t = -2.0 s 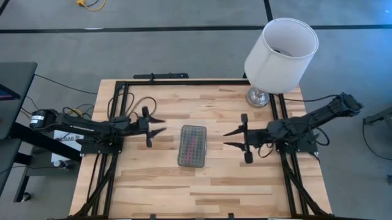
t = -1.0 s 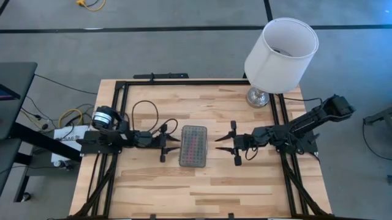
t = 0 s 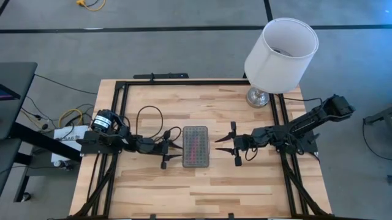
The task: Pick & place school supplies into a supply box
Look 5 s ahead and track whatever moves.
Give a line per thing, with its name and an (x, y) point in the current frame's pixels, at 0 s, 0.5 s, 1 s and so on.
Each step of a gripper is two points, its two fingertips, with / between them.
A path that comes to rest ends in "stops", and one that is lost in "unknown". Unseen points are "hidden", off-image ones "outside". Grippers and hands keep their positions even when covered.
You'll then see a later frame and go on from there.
robot's left gripper: (183, 149)/(183, 155) (177, 138)/(178, 144) (183, 134)/(183, 140) (183, 133)/(183, 139) (184, 133)/(184, 139) (175, 123)/(176, 129) (159, 112)/(161, 118) (151, 115)/(152, 122) (152, 118)/(153, 124) stops
robot's right gripper: (215, 148)/(215, 142) (215, 147)/(215, 141) (216, 146)/(215, 140) (216, 147)/(216, 141) (216, 147)/(216, 141) (221, 142)/(220, 136) (228, 132)/(227, 127) (230, 127)/(230, 121) (236, 125)/(237, 120) (244, 125)/(244, 120) (245, 132)/(245, 126)

